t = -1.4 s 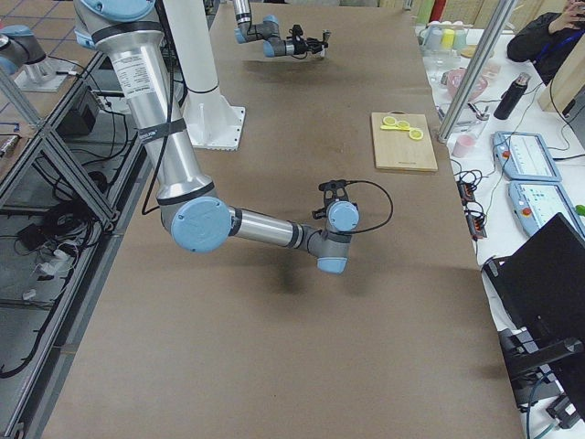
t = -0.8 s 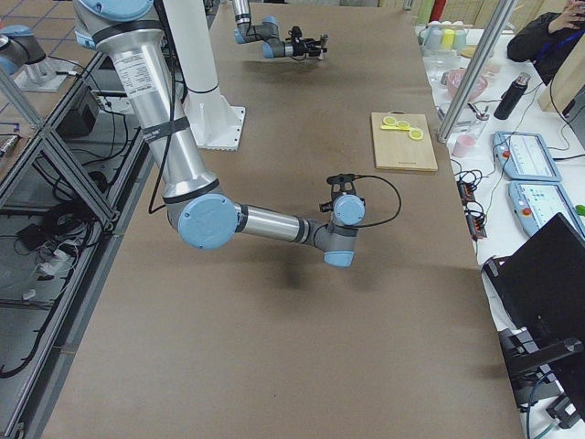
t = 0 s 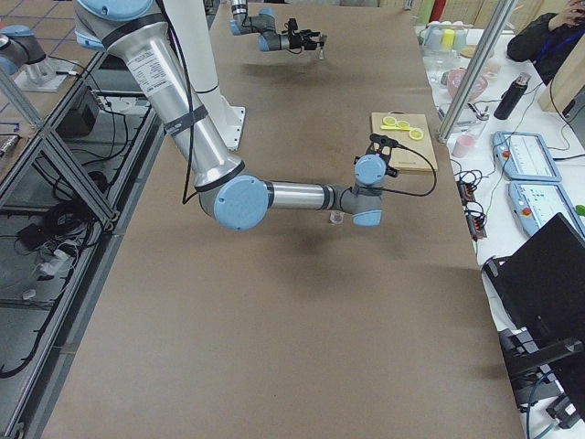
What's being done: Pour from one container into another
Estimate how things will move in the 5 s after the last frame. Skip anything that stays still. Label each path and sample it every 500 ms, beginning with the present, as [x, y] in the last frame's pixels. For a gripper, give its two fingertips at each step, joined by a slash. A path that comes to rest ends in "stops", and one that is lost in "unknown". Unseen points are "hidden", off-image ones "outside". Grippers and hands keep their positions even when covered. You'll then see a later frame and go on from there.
robot's left gripper: [320, 36]/[324, 45] [319, 27]/[323, 35] [317, 27]/[320, 38] [316, 36]/[320, 49] [316, 40]/[318, 53] [318, 47]/[317, 59] [333, 50]/[332, 58] [349, 26]/[346, 37] outside/[344, 5] outside/[317, 4] outside/[311, 3]
robot's right gripper: [364, 165]/[388, 171] [399, 156]/[420, 170] [429, 178]/[444, 196] [416, 208]/[424, 230] [394, 228]/[397, 252] [373, 257]/[372, 286] [356, 274]/[354, 305] [355, 284]/[348, 317] [347, 278]/[339, 310] [339, 279]/[330, 311] [340, 279]/[331, 311]

